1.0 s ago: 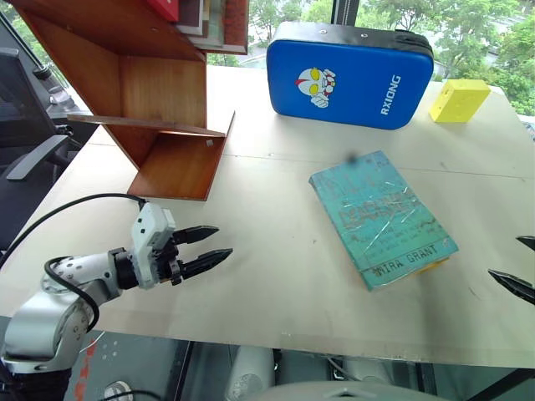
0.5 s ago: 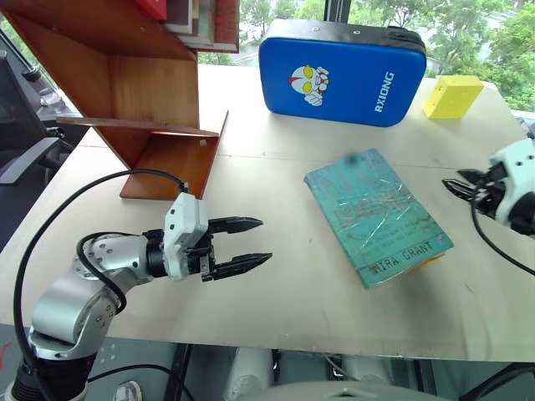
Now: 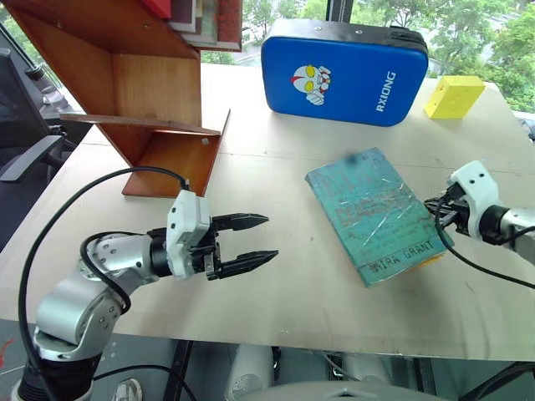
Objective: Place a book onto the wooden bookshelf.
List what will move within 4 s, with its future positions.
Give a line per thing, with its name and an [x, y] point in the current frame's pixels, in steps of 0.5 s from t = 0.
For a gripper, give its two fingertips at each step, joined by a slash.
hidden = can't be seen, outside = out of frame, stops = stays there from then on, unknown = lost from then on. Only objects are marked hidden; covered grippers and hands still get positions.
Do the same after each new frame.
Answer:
teal book: [380, 216] [357, 216] [340, 209] [319, 201] [298, 192] [232, 137] [169, 106] [155, 108] [155, 116]
left gripper: [269, 219]/[278, 251] [270, 212]/[283, 236] [271, 207]/[282, 216] [276, 201]/[283, 203] [280, 195]/[284, 190] [226, 145]/[229, 137] [170, 111]/[173, 99] [159, 111]/[166, 128] [161, 119]/[172, 175]
right gripper: [413, 203]/[411, 208] [415, 212]/[414, 217] [437, 214]/[428, 229] [450, 210]/[433, 242] [462, 207]/[438, 254] [441, 173]/[418, 221] [427, 143]/[405, 193] [421, 134]/[401, 185] [417, 130]/[400, 183]

